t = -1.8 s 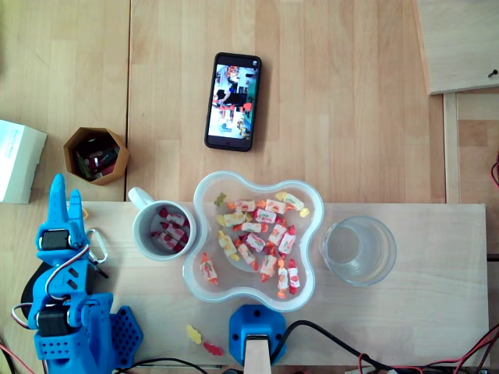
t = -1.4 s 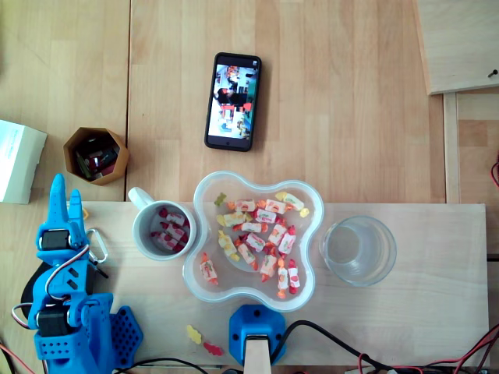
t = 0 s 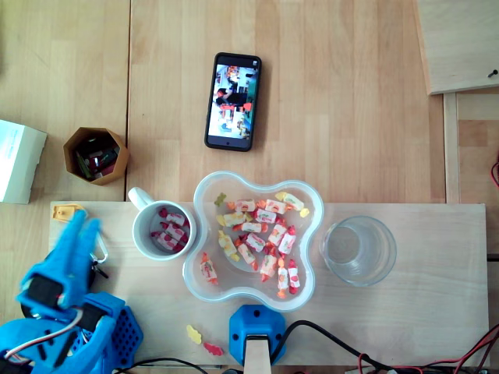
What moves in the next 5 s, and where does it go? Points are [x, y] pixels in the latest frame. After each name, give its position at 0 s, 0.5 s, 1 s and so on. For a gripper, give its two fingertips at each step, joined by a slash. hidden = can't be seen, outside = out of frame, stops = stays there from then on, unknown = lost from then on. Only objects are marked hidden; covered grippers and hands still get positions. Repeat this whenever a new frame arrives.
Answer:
gripper: [91, 215]/[81, 207] [217, 225]/[233, 205] [226, 227]/[246, 206] [246, 236]/[268, 218] [250, 239]/[265, 213] [254, 245]/[268, 219] [256, 251]/[264, 238] [254, 252]/[263, 239] [253, 253]/[261, 240] [257, 251]/[265, 238] [256, 244]/[263, 231]

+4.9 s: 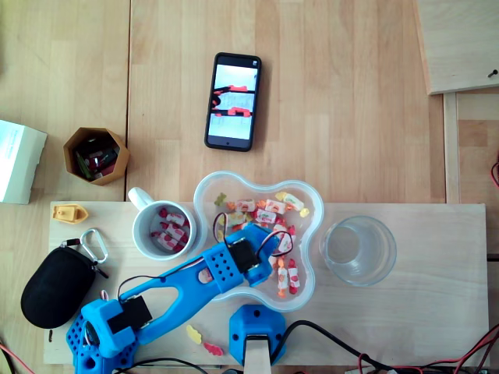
clear drinking glass: [358, 250] [358, 250] [358, 250] [358, 250] [358, 250] [367, 240] hidden hidden hidden hidden hidden
orange and white wrapped candy: [250, 227] hidden hidden [243, 228] [243, 228] hidden hidden hidden hidden hidden [235, 233]
gripper: [258, 250]/[266, 237] [253, 241]/[260, 228] [249, 247]/[257, 234] [252, 252]/[260, 239] [249, 253]/[258, 241] [249, 254]/[257, 241] [249, 254]/[257, 242] [248, 254]/[252, 248] [248, 254]/[252, 248] [253, 252]/[257, 246] [260, 207]/[264, 200]

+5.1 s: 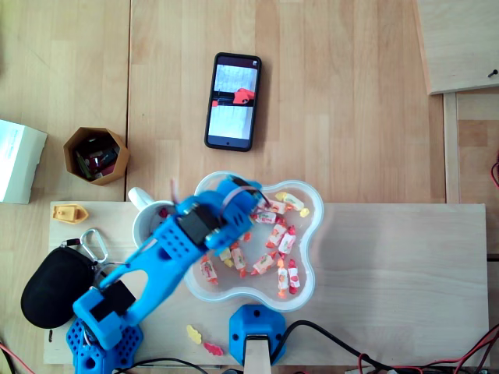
pink and white wrapped candy: [254, 203] [189, 155] [124, 126] [76, 129] [87, 154] [84, 192] [121, 221] [162, 240] [165, 242] [150, 231] [152, 234]
gripper: [254, 196]/[258, 189] [198, 149]/[201, 142] [113, 119]/[113, 112] [84, 130]/[83, 122] [84, 153]/[82, 145] [76, 206]/[73, 198] [122, 211]/[121, 206] [165, 240]/[167, 235] [166, 239]/[168, 234] [152, 229]/[153, 223] [152, 232]/[153, 226]

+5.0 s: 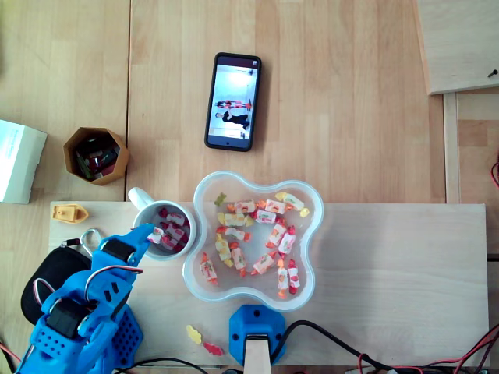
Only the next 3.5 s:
pink and white wrapped candy: [152, 234] [153, 234] [156, 237] [162, 241] [164, 243] [165, 241] [172, 232] [172, 232]
gripper: [152, 232]/[153, 226] [152, 232]/[153, 226] [153, 232]/[154, 226] [164, 241]/[166, 236] [164, 241]/[166, 236] [164, 241]/[166, 236] [164, 240]/[169, 229] [164, 239]/[168, 226]

